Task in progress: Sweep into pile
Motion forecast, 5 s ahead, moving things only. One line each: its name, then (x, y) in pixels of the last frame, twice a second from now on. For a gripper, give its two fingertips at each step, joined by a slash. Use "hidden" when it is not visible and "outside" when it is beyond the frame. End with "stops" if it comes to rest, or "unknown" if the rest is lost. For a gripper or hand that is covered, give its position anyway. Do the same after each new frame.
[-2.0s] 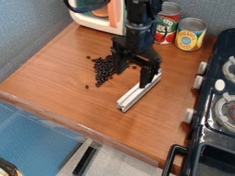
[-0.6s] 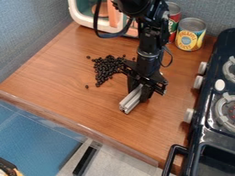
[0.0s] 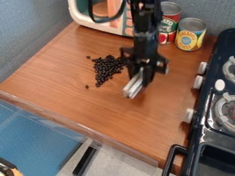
silver aluminum bar: (141, 76) (145, 60) (146, 59) (147, 58) (148, 57) (139, 58) (131, 59) (121, 60) (111, 64) (101, 68) (91, 71)
pile of dark beans: (108, 68) (108, 68) (108, 68) (108, 68) (108, 68) (108, 68) (107, 68) (105, 69) (100, 72) (91, 77) (82, 80)
black robot gripper: (133, 81)/(145, 87) (137, 65)/(153, 66) (140, 65)/(154, 65) (142, 66)/(155, 64) (145, 66)/(156, 62) (136, 67)/(147, 62) (127, 68)/(138, 62) (118, 69)/(128, 64) (108, 72)/(119, 67) (98, 75)/(109, 70) (87, 78)/(99, 72)

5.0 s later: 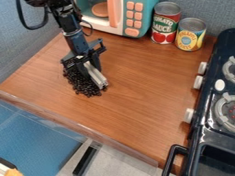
silver aluminum bar: (91, 71) (91, 68) (96, 64) (110, 56) (118, 52) (115, 51) (103, 53) (94, 61) (90, 66) (89, 67) (104, 64)
pile of dark beans: (82, 80) (79, 80) (78, 80) (78, 80) stops
black robot gripper: (87, 78)/(99, 72) (88, 77)/(99, 70) (94, 73)/(105, 66) (108, 65)/(119, 58) (116, 61)/(126, 55) (112, 60)/(123, 53) (101, 62)/(111, 56) (91, 69)/(102, 63) (86, 75)/(98, 68) (85, 76)/(97, 69) (101, 74)/(113, 67)

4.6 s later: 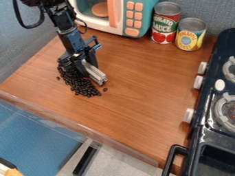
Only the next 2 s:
silver aluminum bar: (89, 67) (108, 64) (127, 66) (134, 69) (136, 69)
black robot gripper: (86, 76)/(97, 69) (105, 73)/(117, 66) (123, 74)/(135, 69) (127, 79)/(143, 72) (124, 76)/(147, 68)

